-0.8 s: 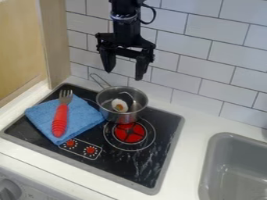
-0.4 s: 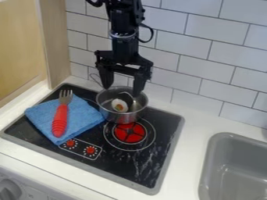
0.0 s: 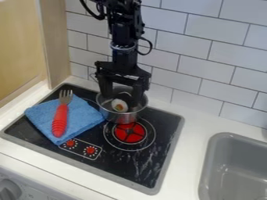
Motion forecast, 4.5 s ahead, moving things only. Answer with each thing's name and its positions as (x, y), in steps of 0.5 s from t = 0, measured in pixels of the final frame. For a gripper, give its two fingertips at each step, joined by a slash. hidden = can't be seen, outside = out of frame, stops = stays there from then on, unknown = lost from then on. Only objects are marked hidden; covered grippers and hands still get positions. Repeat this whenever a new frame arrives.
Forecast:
toy sushi roll: (122, 103) (123, 103) (124, 103) (123, 103) (130, 89) (143, 76) (168, 88) (177, 109) (181, 121) (186, 124)
black robot gripper: (107, 99)/(134, 107) (108, 104)/(136, 111) (112, 106)/(133, 111) (113, 106)/(131, 111) (120, 92)/(138, 97) (132, 79)/(151, 84) (156, 91)/(176, 97) (165, 112)/(185, 118) (170, 124)/(189, 130) (168, 127)/(194, 137)

